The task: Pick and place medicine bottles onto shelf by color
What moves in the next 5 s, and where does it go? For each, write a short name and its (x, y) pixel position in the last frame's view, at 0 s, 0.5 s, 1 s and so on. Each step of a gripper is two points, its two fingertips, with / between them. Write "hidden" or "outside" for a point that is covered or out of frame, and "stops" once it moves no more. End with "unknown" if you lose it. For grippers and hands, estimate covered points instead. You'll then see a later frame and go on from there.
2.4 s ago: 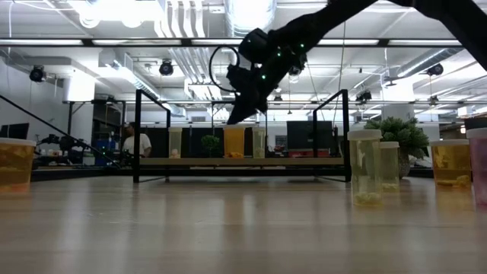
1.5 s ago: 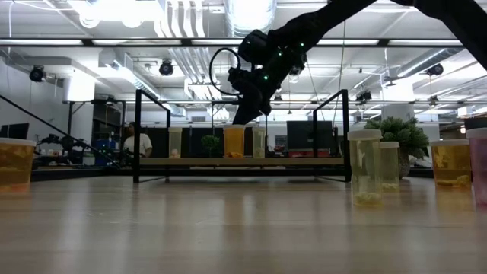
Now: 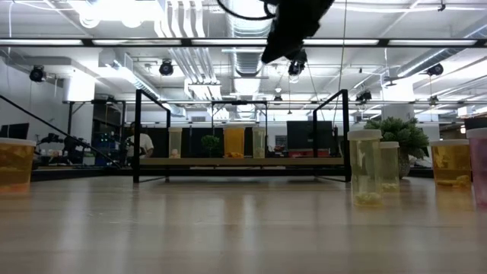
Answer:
slim yellow pill bottle: (366, 167) (366, 167) (366, 167) (371, 167) (367, 159) (345, 139) (299, 104) (266, 93) (261, 115) (258, 132) hidden
robot's right gripper: (265, 59)/(265, 59) (307, 19)/(299, 33) (339, 53)/(320, 77) (378, 102)/(353, 120) (378, 141)/(356, 149) (374, 143)/(360, 147) (289, 77)/(286, 82) (267, 83)/(267, 85) (259, 103)/(260, 104) (256, 129)/(257, 130) (255, 138)/(256, 139)

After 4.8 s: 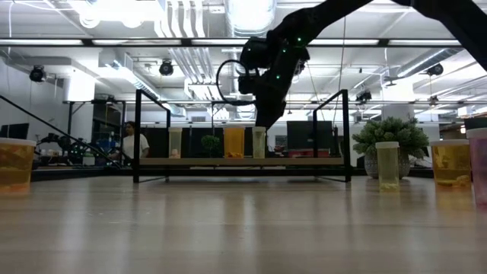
orange pill bottle: (12, 163) (12, 163) (12, 163) (12, 163) (12, 163) (12, 163) (12, 163) (12, 163) (14, 163) (16, 164) (27, 169)
robot's left gripper: outside outside outside outside (23, 104)/(36, 96) (5, 116)/(7, 118) (11, 132)/(12, 133) (10, 140)/(10, 141) (22, 129)/(22, 130) (16, 120)/(20, 120) (16, 138)/(28, 140)
robot's right gripper: (255, 136)/(257, 137) (254, 136)/(256, 137) (253, 106)/(255, 109) (269, 51)/(267, 55) (296, 21)/(293, 24) (295, 42)/(292, 45) (288, 43)/(286, 46) stops

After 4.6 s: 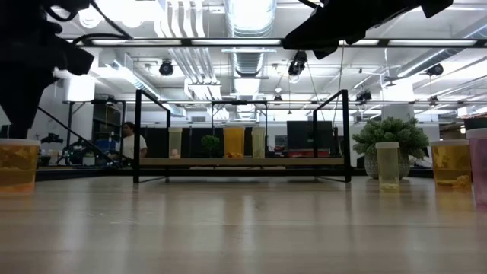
orange pill bottle: (16, 164) (30, 170) (49, 173) (47, 173) (85, 145) (168, 79) (214, 40) (225, 42) (227, 43) (240, 49) (255, 76)
robot's left gripper: (16, 123)/(23, 125) (12, 138)/(24, 141) (58, 147)/(14, 156) (60, 172)/(19, 187) (84, 153)/(68, 160) (188, 64)/(184, 58) (221, 54)/(224, 48) (225, 50)/(230, 43) (226, 49)/(230, 43) (224, 51)/(230, 44) (204, 7)/(205, 2)
robot's right gripper: (287, 42)/(284, 45) (287, 42)/(284, 45) (287, 42)/(284, 45) (286, 41)/(284, 45) (287, 40)/(284, 44) (281, 14)/(277, 26) outside (229, 16)/(233, 29) (225, 23)/(229, 34) (229, 26)/(233, 37) (276, 76)/(279, 80)

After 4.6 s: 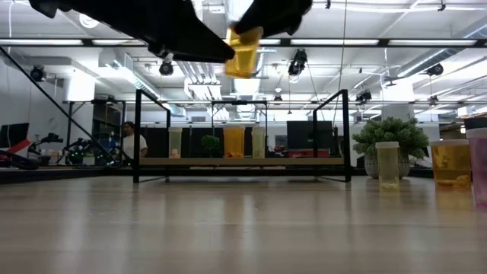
orange pill bottle: (243, 51) (258, 82) (273, 114) (283, 135) (284, 140) stops
robot's left gripper: (220, 51)/(225, 46) outside outside outside outside outside outside outside outside outside outside
robot's right gripper: (240, 36)/(243, 45) (277, 86)/(280, 89) (272, 115)/(279, 117) (272, 124)/(283, 127) (273, 132)/(285, 134) (269, 120)/(281, 123) (279, 115)/(282, 116) (285, 127)/(285, 127) (281, 113)/(281, 113) (285, 114)/(285, 114) (296, 67)/(296, 67)

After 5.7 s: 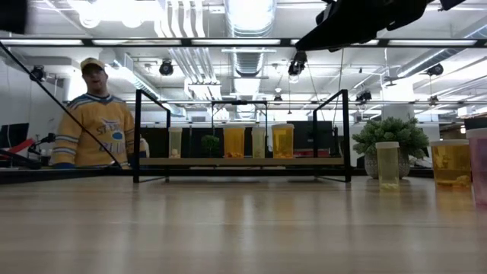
orange pill bottle: hidden hidden hidden hidden hidden (0, 118) (7, 175) (12, 182) stops
robot's left gripper: outside outside outside outside outside outside (124, 71)/(114, 52) (63, 67)/(48, 45) (47, 81)/outside (37, 118)/outside (35, 168)/outside
robot's right gripper: (297, 48)/(297, 48) (297, 51)/(297, 51) (297, 51)/(297, 51) (297, 51)/(297, 51) (297, 51)/(297, 51) (297, 51)/(297, 51) (298, 53)/(298, 53) (302, 60)/(302, 60) (302, 59)/(302, 59) (300, 56)/(300, 56) (300, 56)/(300, 56)

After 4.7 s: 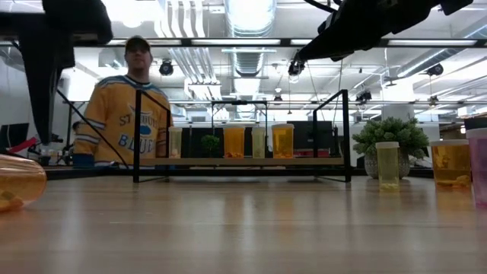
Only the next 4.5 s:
orange pill bottle: (12, 182) (14, 182) (107, 93) (169, 37) (177, 47) (177, 53) (185, 45) (186, 44) (221, 50) (266, 72)
robot's left gripper: (36, 132)/outside (38, 170)/outside (118, 109)/(96, 125) (172, 30)/(174, 28) (176, 53)/(180, 53) (177, 56)/(181, 57) (184, 44)/(189, 44) (185, 43)/(190, 43) (180, 26)/(184, 28) outside
robot's right gripper: (300, 56)/(300, 56) (300, 55)/(300, 55) (293, 41)/(293, 41) (246, 15)/(245, 18) (194, 7)/(205, 23) (179, 16)/(195, 32) (182, 25)/(197, 39) (183, 26)/(194, 37) (217, 41)/(224, 45) (260, 67)/(264, 68)

